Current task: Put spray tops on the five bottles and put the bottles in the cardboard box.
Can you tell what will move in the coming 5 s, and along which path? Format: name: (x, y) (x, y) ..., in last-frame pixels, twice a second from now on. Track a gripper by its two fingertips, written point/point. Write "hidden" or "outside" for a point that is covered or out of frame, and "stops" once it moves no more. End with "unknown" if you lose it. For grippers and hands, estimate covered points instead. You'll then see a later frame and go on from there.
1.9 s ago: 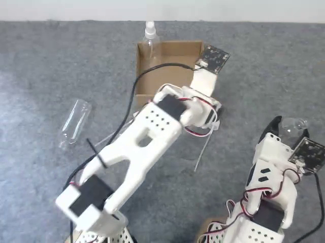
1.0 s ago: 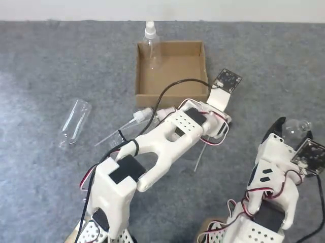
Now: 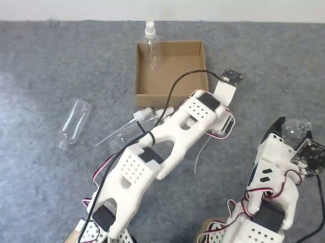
clear plastic bottle: (294, 133) (294, 133) (294, 133) (294, 133) (294, 133) (294, 133) (294, 133) (294, 133) (290, 131) (265, 125) (229, 129)
white spray top with tube: (211, 134) (207, 132) (205, 128) (198, 124) (181, 137) (176, 152) (176, 156) (175, 156) (175, 149) (165, 145) (149, 128)
white spray top with tube: (133, 120) (133, 120) (133, 120) (133, 120) (133, 120) (129, 115) stops
left gripper: (205, 121)/(220, 130) (201, 121)/(217, 129) (201, 117)/(217, 124) (196, 112)/(212, 119) (182, 125)/(198, 133) (175, 142)/(189, 150) (176, 148)/(188, 156) (176, 148)/(186, 156) (177, 139)/(185, 145) (168, 133)/(178, 138) (147, 116)/(160, 119)
right gripper: (284, 117)/(310, 130) (284, 117)/(310, 130) (284, 117)/(310, 130) (284, 117)/(310, 130) (284, 117)/(310, 130) (284, 117)/(310, 130) (284, 117)/(310, 130) (284, 117)/(310, 130) (279, 115)/(305, 128) (253, 111)/(281, 119) (214, 120)/(240, 117)

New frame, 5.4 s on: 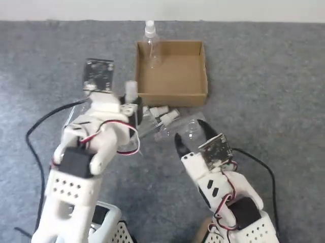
clear plastic bottle: (193, 137) (181, 141) (170, 146) (165, 150) stops
white spray top with tube: (133, 107) (117, 103) (103, 103) (93, 108) (103, 113) (116, 117) (120, 118) (109, 117) (112, 120) (127, 122) (146, 127)
left gripper: (123, 96)/(139, 97) (106, 92)/(122, 92) (90, 95)/(108, 92) (77, 105)/(97, 101) (87, 112)/(107, 107) (100, 113)/(121, 111) (105, 113)/(125, 112) (93, 116)/(114, 112) (97, 118)/(118, 114) (113, 116)/(133, 116) (135, 119)/(153, 122)
right gripper: (177, 133)/(198, 119) (165, 141)/(184, 124) (154, 148)/(170, 128) (149, 151)/(163, 131) stops

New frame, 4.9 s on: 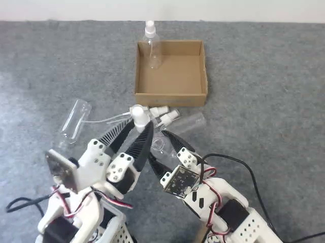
clear plastic bottle: (165, 150) (164, 151) (164, 151) (164, 151) (164, 151) (166, 147) (166, 145) (166, 143) (162, 137) (164, 136) (171, 133)
white spray top with tube: (145, 126) (151, 130) (152, 135) (154, 140) (155, 143) (159, 137) (161, 136) (164, 136) (174, 142) (175, 141) (182, 138)
left gripper: (134, 118)/(151, 121) (141, 120)/(157, 124) (138, 119)/(156, 124) (134, 118)/(155, 124) (131, 117)/(154, 124) (131, 117)/(153, 123) (126, 116)/(148, 120) (127, 117)/(148, 120) (142, 122)/(162, 129) (105, 112)/(126, 112) (89, 113)/(109, 110)
right gripper: (149, 152)/(162, 131) (146, 153)/(158, 132) (146, 153)/(158, 132) (146, 153)/(158, 132) (146, 152)/(159, 131) (149, 146)/(163, 126) (150, 143)/(165, 124) (150, 141)/(167, 123) (150, 140)/(164, 123) (152, 139)/(166, 122) (158, 135)/(174, 118)

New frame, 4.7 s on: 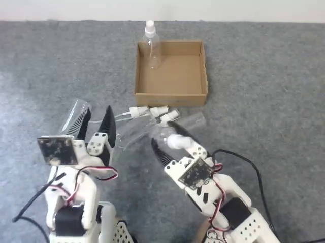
clear plastic bottle: (166, 136) (175, 131) (170, 113) (166, 99) hidden hidden hidden hidden hidden hidden hidden
white spray top with tube: (176, 141) (186, 136) (182, 118) (179, 103) hidden hidden hidden hidden hidden hidden (155, 46)
left gripper: (88, 107)/(109, 105) (89, 117)/(108, 114) stops
right gripper: (153, 138)/(168, 121) (162, 132)/(178, 116) (156, 113)/(174, 96) (150, 94)/(170, 77) (146, 75)/(165, 60) (143, 59)/(161, 47) (143, 62)/(161, 51) (141, 61)/(159, 50) (140, 60)/(158, 50) (141, 62)/(158, 52) (146, 68)/(163, 58)

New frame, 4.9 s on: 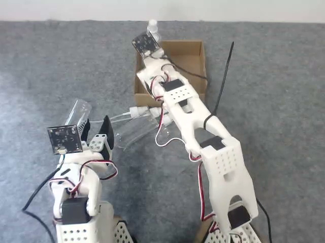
left gripper: (88, 118)/(107, 115) (88, 118)/(107, 115) (88, 118)/(107, 115) (88, 118)/(107, 115) (88, 118)/(107, 115) (81, 119)/(99, 114) (68, 120)/(86, 113) (59, 120)/(78, 112) stops
right gripper: (146, 68)/(162, 58) (148, 70)/(166, 60) (148, 71)/(168, 60) (151, 73)/(171, 63) (160, 82)/(180, 71) (168, 107)/(182, 89) (170, 127)/(177, 106) (170, 142)/(173, 119) (171, 144)/(173, 122) (171, 145)/(174, 123) (172, 144)/(179, 123)

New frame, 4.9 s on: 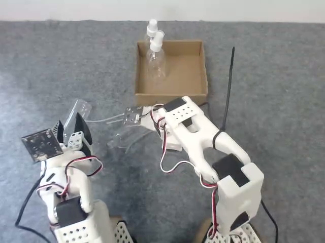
right gripper: (172, 144)/(178, 123) (172, 142)/(184, 125) (172, 141)/(188, 126) (175, 144)/(188, 127) (176, 144)/(188, 127) (178, 148)/(190, 130) (179, 147)/(189, 130) (179, 147)/(189, 130) (183, 148)/(193, 132) (186, 150)/(198, 134) (188, 151)/(201, 135)

